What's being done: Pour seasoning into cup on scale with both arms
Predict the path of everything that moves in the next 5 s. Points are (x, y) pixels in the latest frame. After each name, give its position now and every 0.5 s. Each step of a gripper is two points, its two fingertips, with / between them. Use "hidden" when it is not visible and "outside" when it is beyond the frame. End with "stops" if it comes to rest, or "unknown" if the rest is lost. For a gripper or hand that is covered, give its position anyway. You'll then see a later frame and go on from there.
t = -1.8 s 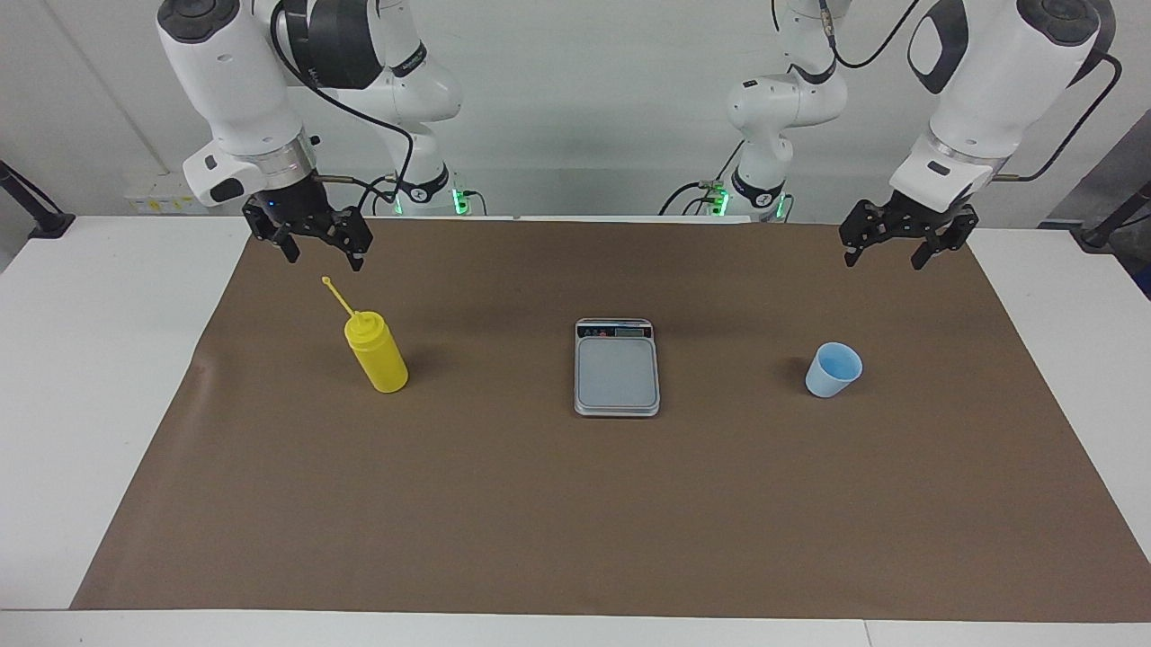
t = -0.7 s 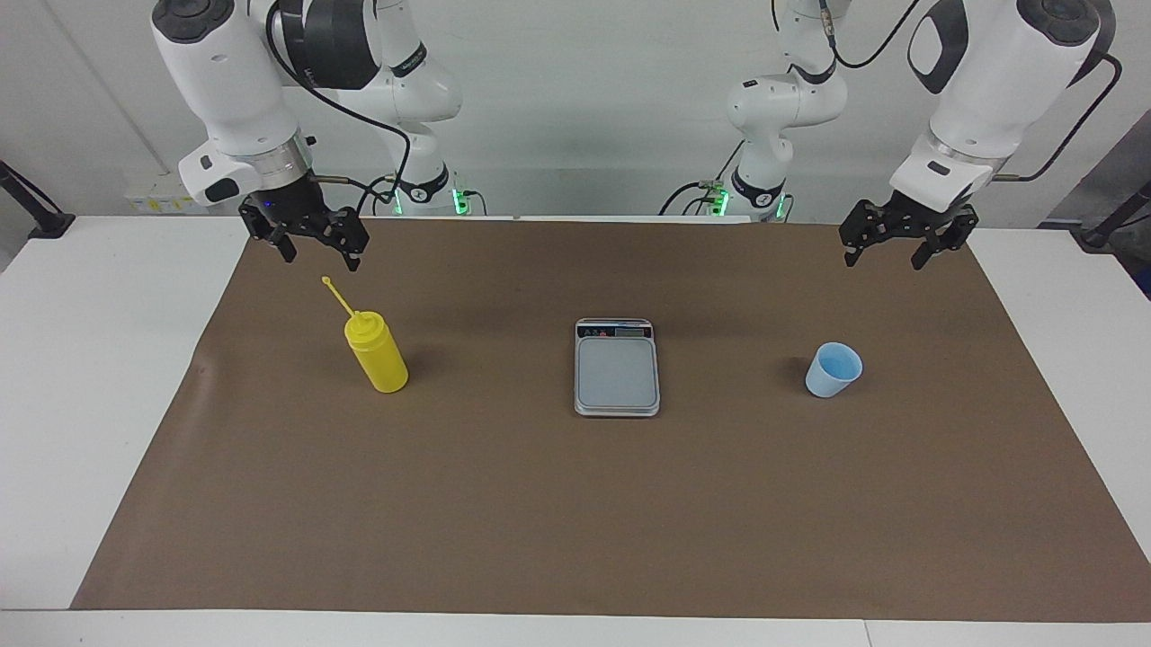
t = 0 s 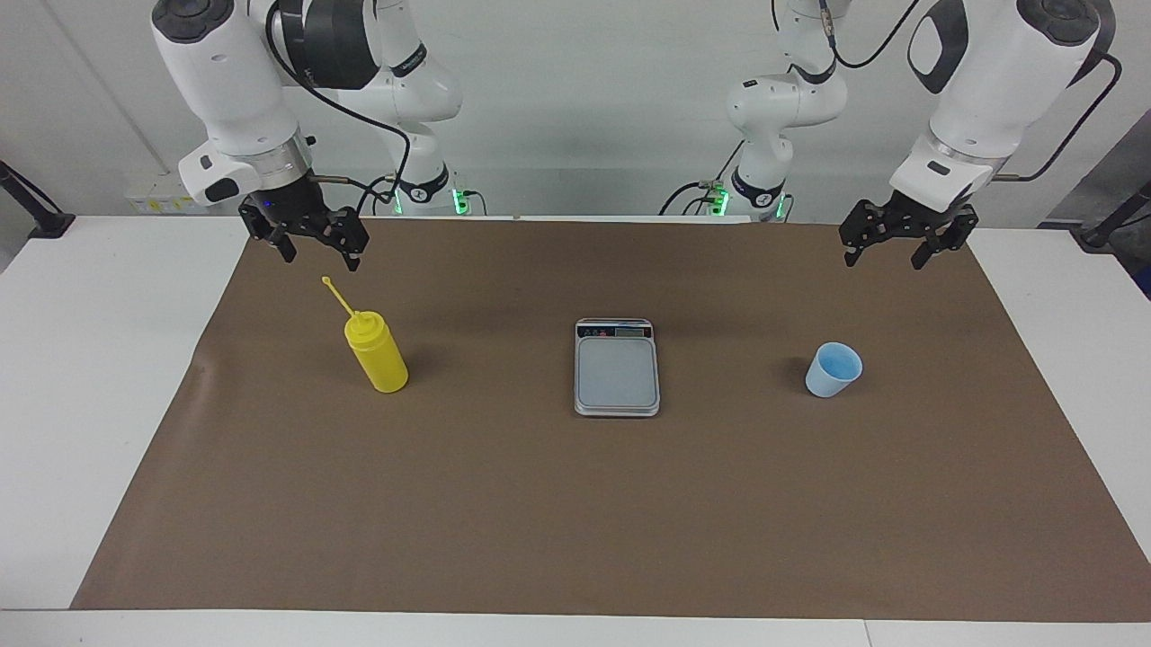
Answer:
robot's left gripper: (854, 261)/(916, 262) (854, 261)/(916, 262) (854, 261)/(916, 262) (854, 261)/(916, 262) (850, 260)/(913, 262) (844, 258)/(906, 261) (844, 253)/(906, 256) (848, 246)/(910, 249) (842, 246)/(903, 250) (870, 265)/(929, 265) (862, 318)/(911, 312)

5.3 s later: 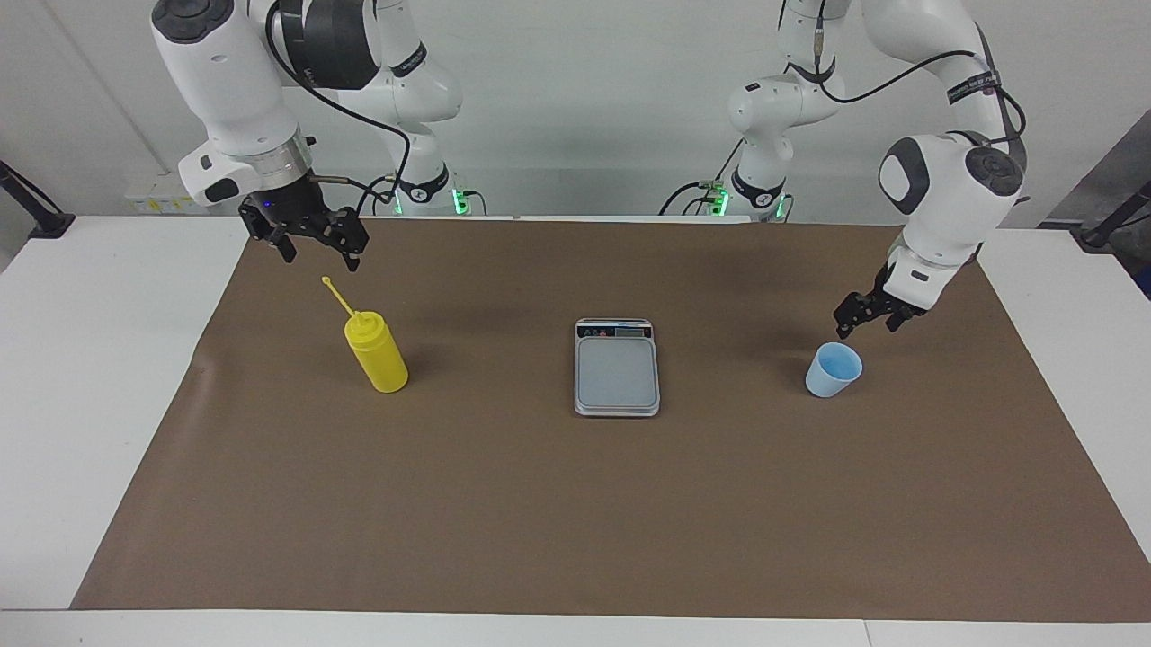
light blue cup: (833, 368) (833, 368) (833, 368) (834, 367) (838, 364) (740, 360) (647, 361) (615, 363) stops
robot's left gripper: (845, 336)/(891, 328) (844, 355)/(888, 346) (834, 370)/(874, 361) (843, 370)/(853, 368) (858, 365)/(860, 365) (759, 362)/(761, 362) (650, 363)/(651, 363) (632, 364)/(634, 364) (631, 365)/(633, 365) (638, 369)/(676, 363) (738, 348)/(791, 340)
robot's right gripper: (293, 258)/(352, 266) (293, 258)/(352, 266) (293, 258)/(352, 266) (293, 258)/(352, 266) (293, 258)/(352, 266) (293, 258)/(352, 266) (293, 258)/(352, 266) (293, 258)/(352, 266) (294, 256)/(353, 265) (285, 244)/(343, 253) (281, 293)/(333, 305)

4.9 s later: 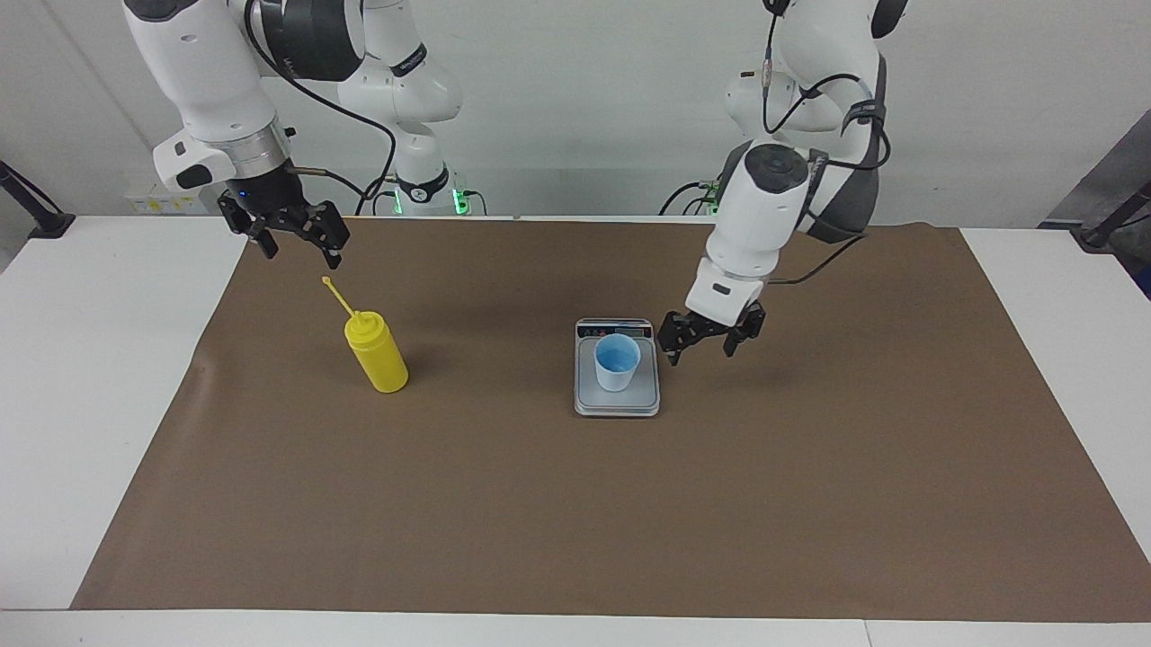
yellow squeeze bottle: (374, 349) (374, 349) (374, 349) (374, 349) (374, 349) (375, 350) (393, 355) (422, 361) (514, 366) (533, 379) (540, 386)
robot's left gripper: (710, 355)/(763, 347) (805, 318)/(863, 315) (852, 271)/(914, 270) (847, 260)/(910, 260) (850, 254)/(911, 255) stops
robot's right gripper: (275, 269)/(332, 280) (271, 361)/(315, 382) (297, 347)/(323, 379) (332, 342)/(345, 382) (358, 336)/(362, 382) (373, 330)/(377, 377) (392, 341)/(395, 372) (485, 353)/(487, 381) (532, 353)/(536, 380) (528, 379)/(537, 404) (543, 378)/(558, 401)

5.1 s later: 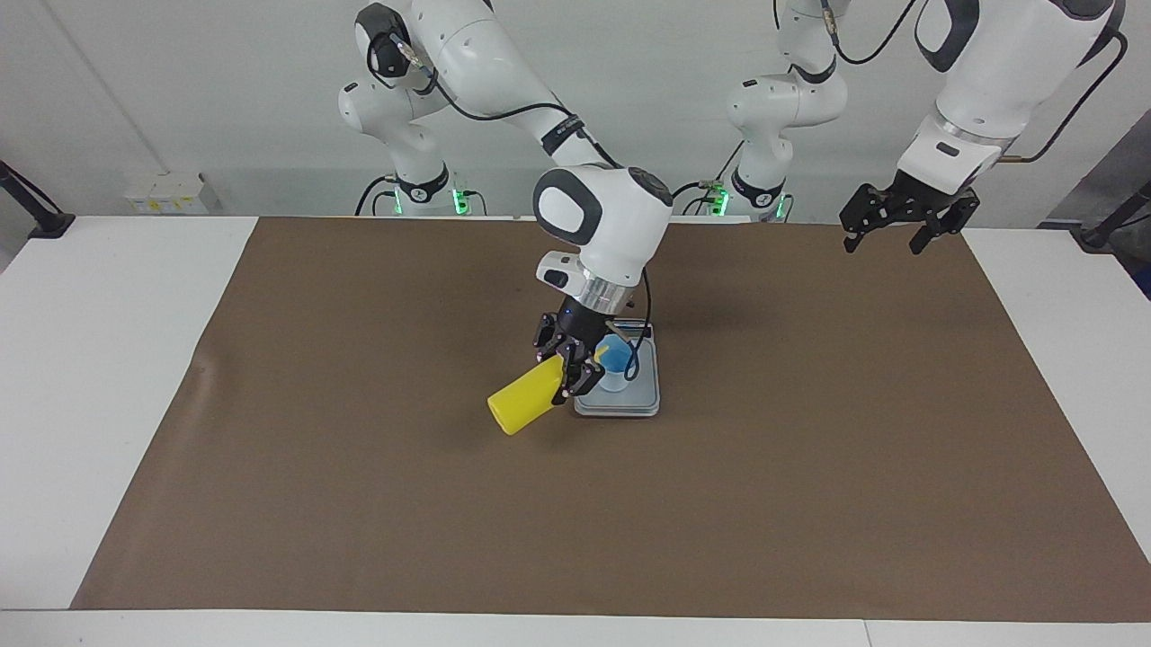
yellow squeeze bottle: (541, 386) (550, 392) (561, 398) (560, 394) (541, 385) (476, 379) (430, 372) (382, 354) (363, 340) stops
robot's right gripper: (540, 381)/(556, 403) (546, 387)/(567, 406) (555, 399)/(579, 414) (555, 395)/(579, 409) (542, 380)/(560, 396) (475, 372)/(472, 396) (449, 369)/(439, 396) (394, 347)/(388, 374) (376, 330)/(373, 354) (367, 323)/(361, 363) (315, 306)/(321, 340)

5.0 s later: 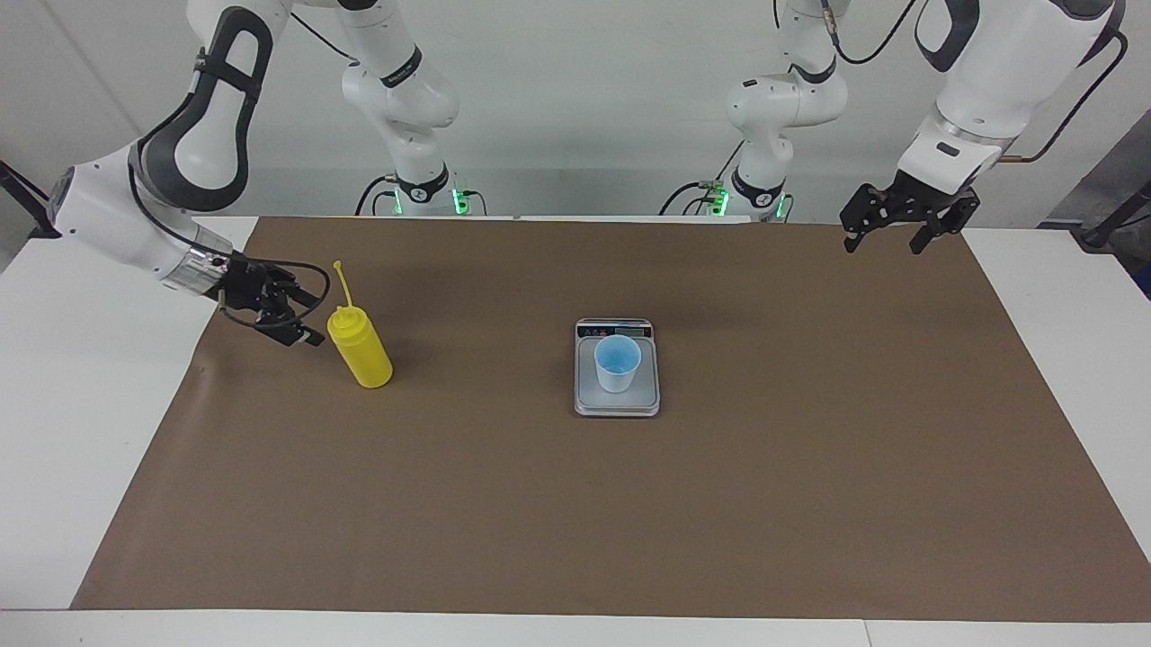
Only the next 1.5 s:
robot's right gripper: (315, 306)/(321, 340) (294, 290)/(334, 307) (292, 272)/(350, 281) (302, 266)/(362, 273)

